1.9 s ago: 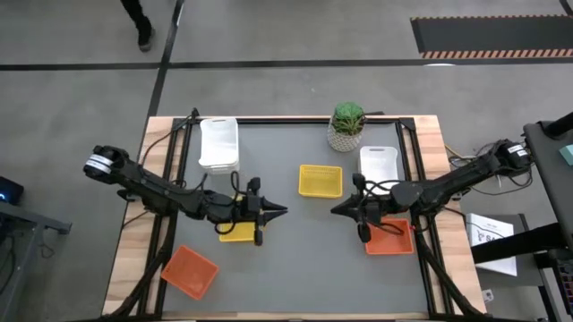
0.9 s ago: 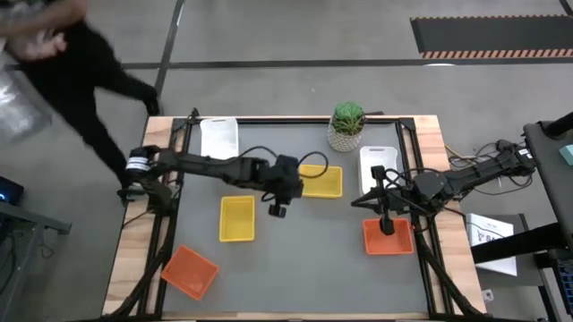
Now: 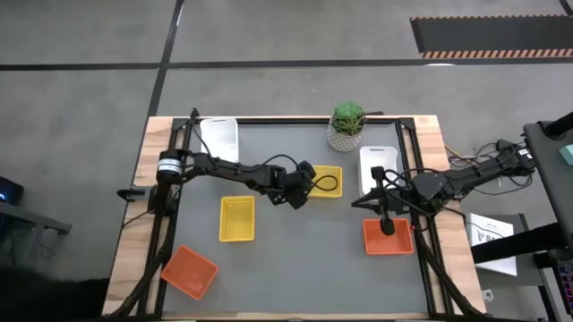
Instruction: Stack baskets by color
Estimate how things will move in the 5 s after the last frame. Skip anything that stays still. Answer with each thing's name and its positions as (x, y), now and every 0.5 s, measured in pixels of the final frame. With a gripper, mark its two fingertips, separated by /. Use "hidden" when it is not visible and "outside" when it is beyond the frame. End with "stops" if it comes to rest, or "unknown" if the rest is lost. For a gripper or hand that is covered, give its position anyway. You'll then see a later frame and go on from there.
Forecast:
yellow basket: (321, 181) (316, 174) (313, 183) (306, 197) (296, 227) (260, 229) (243, 227) (239, 224) (238, 222) (238, 217) (232, 212)
robot's left gripper: (303, 180)/(297, 185) (301, 190)/(301, 190) (306, 193)/(306, 193) (298, 217)/(298, 217) (288, 247)/(288, 247) (258, 245)/(258, 245) (242, 241)/(242, 241) (241, 240)/(241, 240) (241, 239)/(241, 239) (240, 235)/(240, 235) (236, 232)/(236, 232)

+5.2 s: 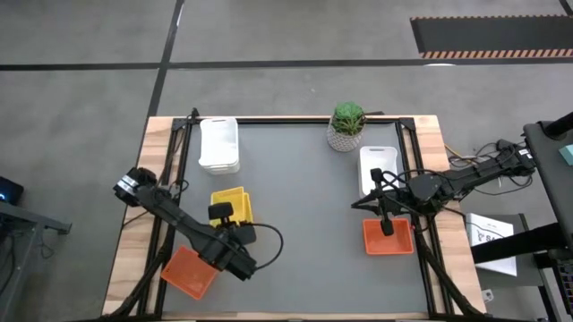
robot's left gripper: (235, 229)/(235, 229) (237, 225)/(237, 227) (239, 225)/(241, 230) (240, 225)/(242, 231) (240, 225)/(241, 231) (241, 226)/(243, 233) (241, 231)/(243, 238) (246, 231)/(248, 238) (269, 228)/(271, 234) (255, 227)/(257, 233) (256, 234)/(257, 240)

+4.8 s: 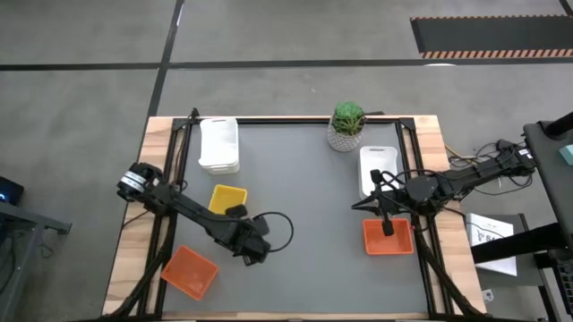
orange basket: (190, 272) (190, 272) (190, 272) (190, 272) (190, 272) (190, 272) (190, 272) (190, 272) (189, 271) (196, 280) (279, 258)
robot's left gripper: (252, 231)/(254, 237) (230, 229)/(232, 236) (194, 212)/(194, 213) (206, 223)/(206, 223) (210, 228)/(210, 228) (220, 291)/(220, 291) (201, 289)/(201, 289) (204, 282)/(211, 286) (207, 281)/(213, 285) (211, 298)/(211, 298) (275, 285)/(275, 285)

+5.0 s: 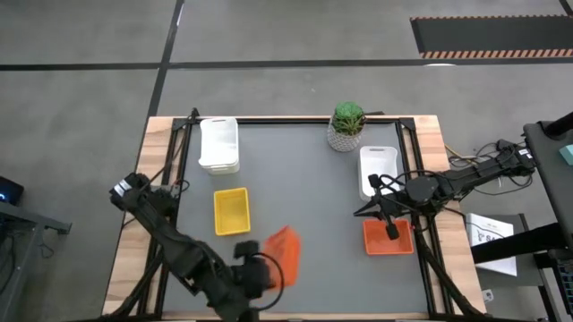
orange basket: (279, 258) (288, 236) (297, 214) (305, 197) (305, 198) (306, 198) (306, 199) (306, 199) (306, 198) (304, 196) (294, 191)
robot's left gripper: (275, 285)/(275, 285) (300, 230)/(300, 230) (304, 218)/(304, 218) (305, 215)/(306, 216) (306, 211)/(307, 217) (305, 213)/(306, 219) (288, 208)/(289, 214) (275, 196)/(276, 202) stops
robot's right gripper: (354, 215)/(354, 215) (362, 212)/(362, 212) (366, 210)/(366, 210) (366, 210)/(366, 210) (366, 210)/(366, 210) (359, 207)/(359, 207) (342, 206)/(341, 199) (334, 211)/(333, 201) (325, 204)/(322, 197) (325, 205)/(320, 199) (318, 200)/(315, 195)

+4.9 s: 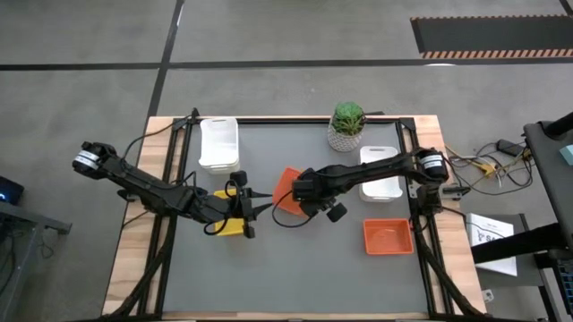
orange basket: (294, 191) (294, 191) (296, 191) (314, 202) (336, 214) (362, 223) (383, 229) (390, 230) stops
robot's right gripper: (319, 201)/(316, 197) (309, 198)/(304, 190) (304, 199)/(303, 197) (314, 210)/(314, 210) (340, 234)/(340, 234) (365, 251)/(365, 251) (381, 248)/(381, 248) (391, 246)/(391, 245) (388, 251)/(388, 245) (367, 229)/(367, 229) (359, 200)/(360, 196)

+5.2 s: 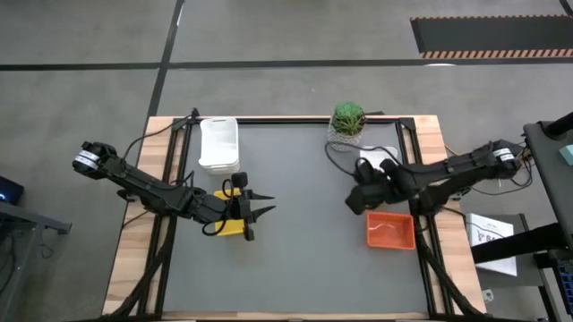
white basket: (380, 174) (380, 174) (376, 173) (371, 173) (357, 176) (338, 181) (319, 186) stops
robot's left gripper: (274, 198)/(275, 204) (274, 198)/(275, 205) (274, 198)/(274, 205) (274, 198)/(274, 205) (274, 198)/(275, 205) (274, 198)/(275, 205) (276, 200)/(277, 206) (295, 212)/(296, 219) (276, 233)/(276, 236) (276, 225)/(275, 227) (286, 188)/(279, 195)
robot's right gripper: (357, 188)/(362, 183) (355, 174)/(363, 168) (355, 174)/(363, 168) (350, 182)/(356, 179) (335, 191)/(335, 191) (324, 206)/(323, 202) (326, 210)/(324, 202) (325, 212)/(322, 206) (340, 210)/(339, 206) (347, 213)/(344, 204) (348, 214)/(345, 204)

